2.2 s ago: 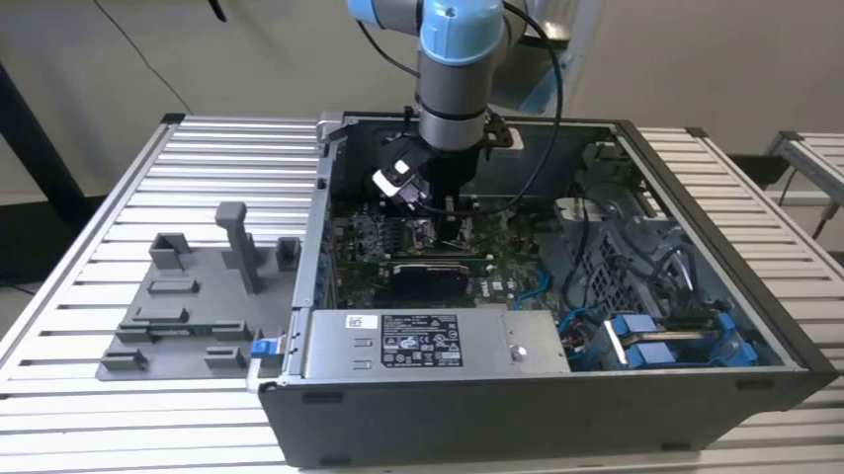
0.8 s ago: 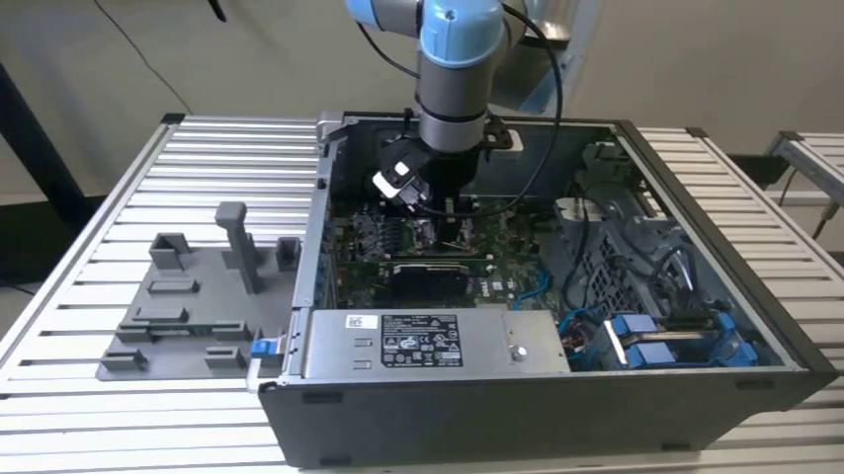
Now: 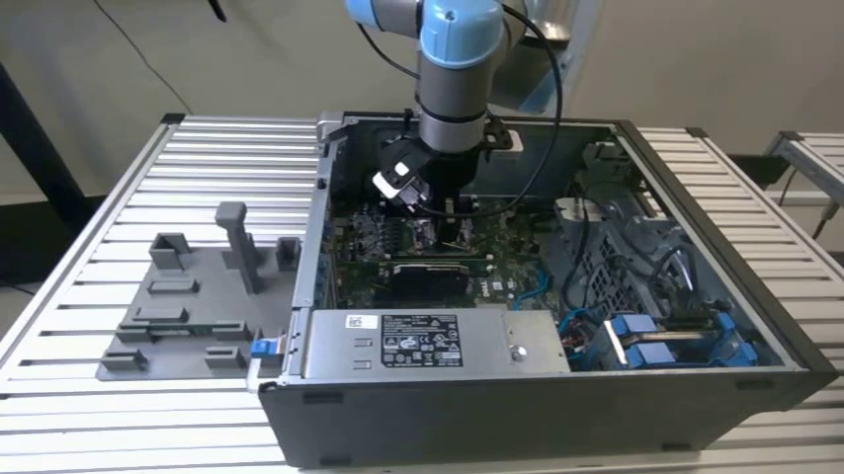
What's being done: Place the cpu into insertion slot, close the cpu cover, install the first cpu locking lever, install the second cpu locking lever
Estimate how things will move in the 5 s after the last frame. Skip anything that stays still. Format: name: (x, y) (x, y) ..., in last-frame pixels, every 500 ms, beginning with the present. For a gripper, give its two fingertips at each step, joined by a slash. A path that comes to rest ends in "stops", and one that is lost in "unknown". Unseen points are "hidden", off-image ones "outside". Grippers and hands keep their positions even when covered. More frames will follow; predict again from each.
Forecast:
gripper: (442, 250)/(438, 228) (442, 250)/(438, 228) (442, 250)/(438, 228) (442, 251)/(438, 225) (443, 243)/(438, 217) (445, 233)/(440, 206) (446, 222)/(441, 196) (447, 216)/(442, 190) (446, 214)/(442, 195) (445, 210)/(443, 200) (444, 205)/(444, 205)

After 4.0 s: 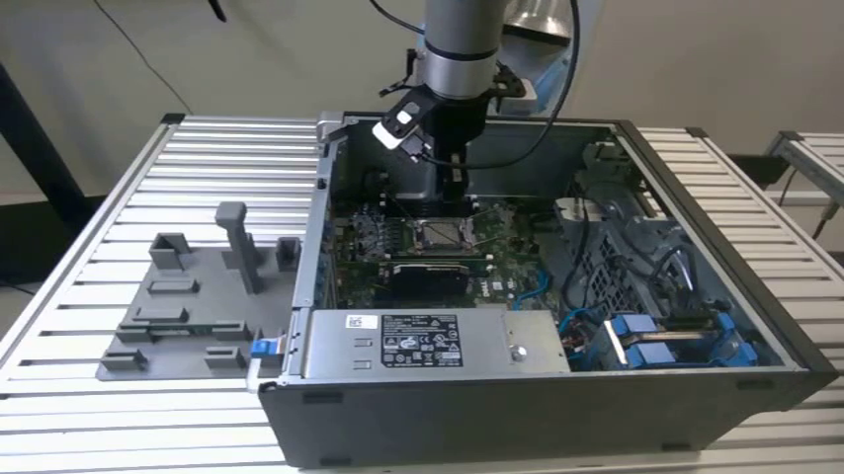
gripper: (446, 214)/(442, 195) (445, 210)/(443, 200) (444, 205)/(444, 205) (445, 205)/(445, 204) (451, 205)/(451, 204) (464, 205)/(464, 205) (479, 205)/(479, 204) (494, 205)/(494, 204) (506, 205)/(506, 204) (517, 205)/(517, 204) (522, 205)/(522, 204)

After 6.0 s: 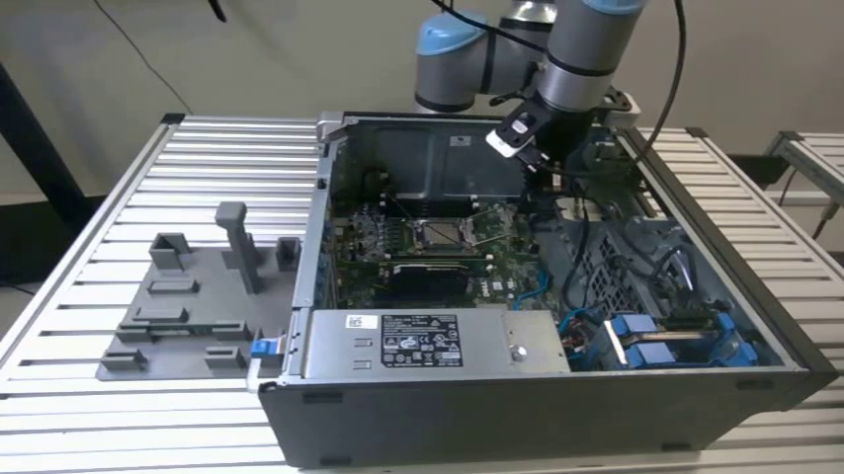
gripper: (526, 208)/(526, 207) (528, 208)/(527, 208) (526, 206)/(526, 206) (525, 208)/(525, 208) (524, 211)/(524, 211) (523, 216)/(523, 216) (521, 220)/(521, 220) stops

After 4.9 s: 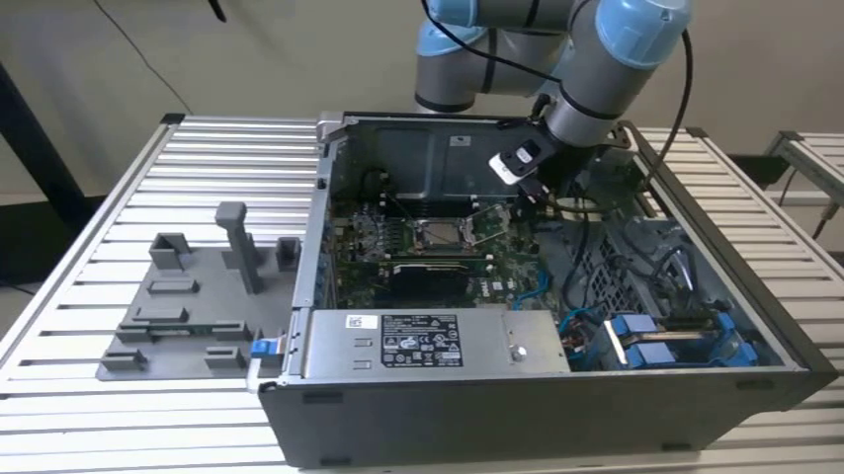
metal CPU socket cover: (487, 225) (485, 224) (484, 224) (482, 222) (479, 220) (475, 218) (470, 217) (465, 217) (460, 219) (455, 224) (450, 228)
gripper: (516, 221)/(516, 221) (514, 218)/(514, 218) (511, 216)/(511, 216) (508, 214)/(508, 213) (504, 211)/(503, 210) (496, 208)/(496, 208) (487, 206)/(487, 206) (479, 206)/(479, 205) (471, 206)/(471, 205) (464, 205)/(463, 205) (454, 205)/(454, 205)

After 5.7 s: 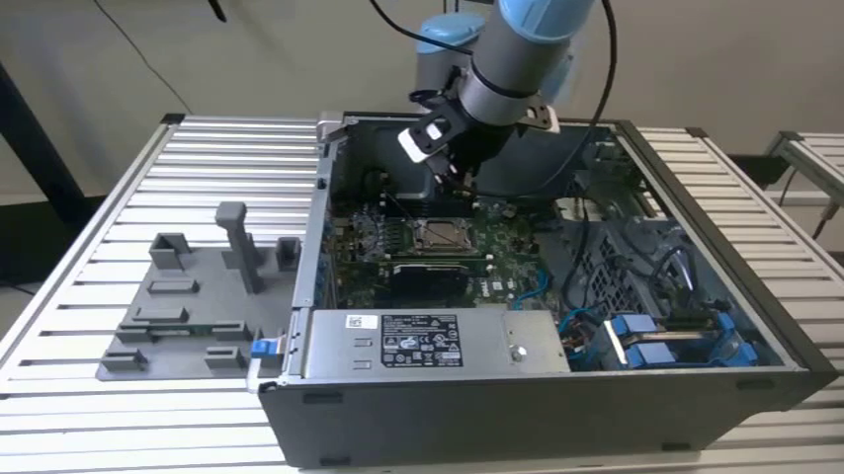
gripper: (443, 200)/(443, 200) (433, 198)/(433, 198) (421, 198)/(421, 197) (408, 197)/(408, 197) (402, 191)/(402, 191) (393, 190)/(393, 190) (389, 185)/(389, 185) (379, 181)/(379, 180) stops

